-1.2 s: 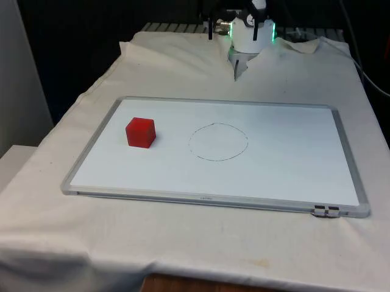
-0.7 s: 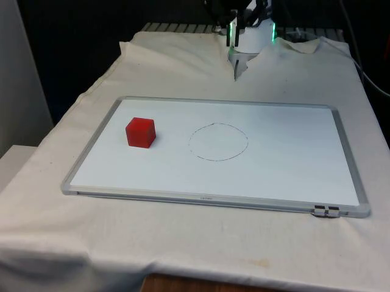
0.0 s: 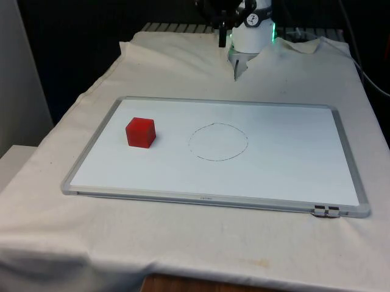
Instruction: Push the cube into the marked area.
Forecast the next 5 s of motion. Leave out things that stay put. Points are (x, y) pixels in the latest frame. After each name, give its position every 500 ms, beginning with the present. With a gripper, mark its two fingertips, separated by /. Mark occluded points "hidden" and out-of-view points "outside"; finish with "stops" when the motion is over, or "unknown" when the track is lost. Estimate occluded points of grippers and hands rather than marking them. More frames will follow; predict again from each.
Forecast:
red cube: (141, 133) (141, 133) (141, 133) (141, 133) (141, 133) (141, 133) (141, 133) (141, 133) (143, 133) (152, 136) (162, 138)
black robot gripper: (221, 46)/(224, 46) (194, 58)/(198, 58) (167, 68)/(171, 69) (142, 77)/(146, 77) (122, 82)/(125, 83) (109, 91)/(112, 92) (107, 110)/(111, 111) (112, 124)/(115, 125) (123, 129)/(126, 130) (133, 133)/(137, 134) (144, 138)/(148, 138)

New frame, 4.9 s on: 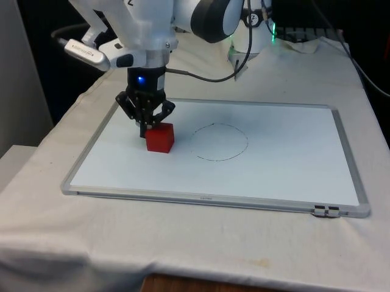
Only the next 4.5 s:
red cube: (160, 137) (172, 141) (177, 141) (185, 140) (205, 138) (217, 137) stops
black robot gripper: (141, 137)/(145, 137) (155, 141)/(158, 141) (159, 142)/(163, 142) (168, 142)/(172, 142) (188, 139)/(192, 139) (200, 138)/(204, 137) (190, 138)/(193, 137) (193, 119)/(196, 118) (197, 99)/(201, 99) (205, 83)/(209, 83)

